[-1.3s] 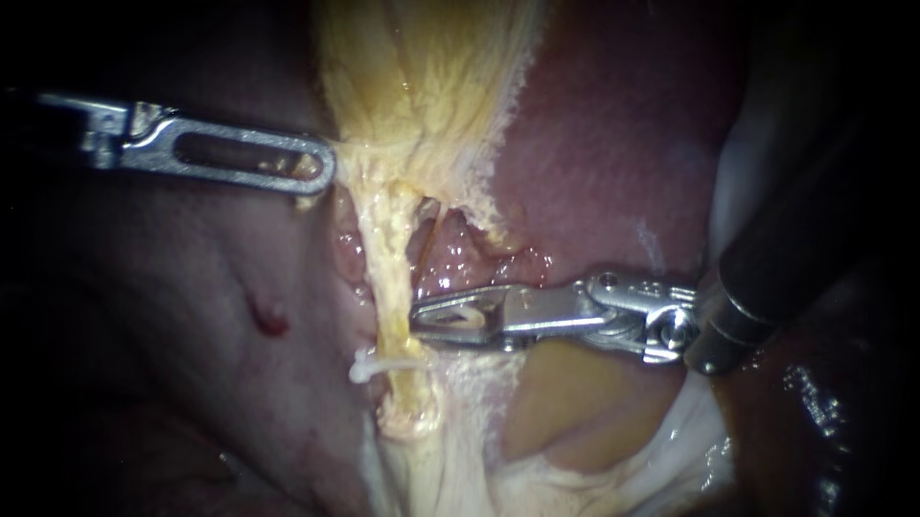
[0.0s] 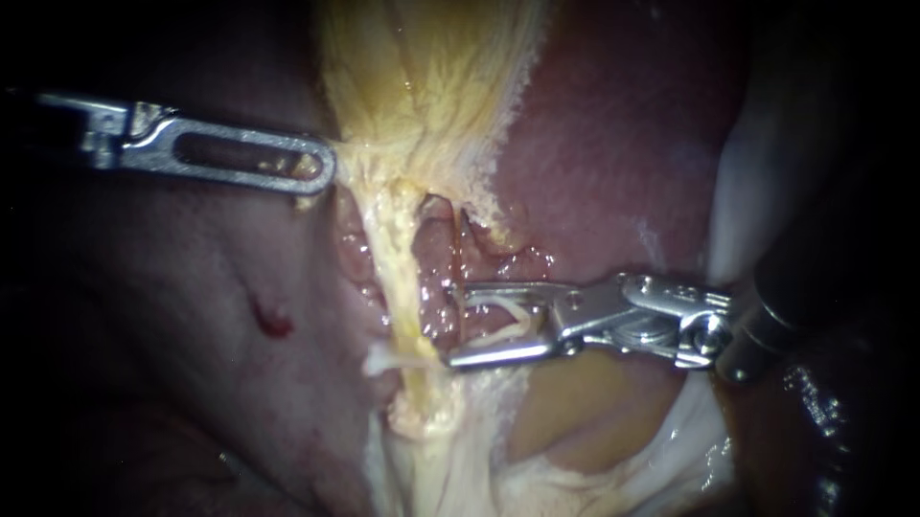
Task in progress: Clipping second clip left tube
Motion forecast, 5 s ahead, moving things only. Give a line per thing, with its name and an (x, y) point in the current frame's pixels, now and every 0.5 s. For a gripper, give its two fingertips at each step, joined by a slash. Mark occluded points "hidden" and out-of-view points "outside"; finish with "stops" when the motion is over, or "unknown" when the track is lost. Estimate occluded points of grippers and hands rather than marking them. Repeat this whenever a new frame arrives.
white surgical clip: (494, 319) (519, 329) (505, 333) (467, 340) (430, 346) (407, 359) (388, 375) (385, 402) (386, 407) (388, 408) (381, 402)
white surgical clip: (404, 360) (405, 362) (405, 362) (405, 361) (402, 362) (392, 368) (382, 378) (377, 396) (378, 402) (381, 404) (388, 408)
thick yellowish tube: (402, 303) (402, 303) (402, 303) (402, 303) (400, 303) (392, 307) (384, 313) (381, 327) (382, 330) stops
right gripper: (451, 290)/(447, 360) (473, 303)/(473, 376) (459, 304)/(459, 383) (423, 308)/(421, 390) (388, 312)/(384, 395) (365, 324)/(360, 405) (342, 341)/(341, 421) (326, 372)/(342, 454) (324, 377)/(344, 460) (326, 379)/(348, 461) (322, 401)/(325, 419)

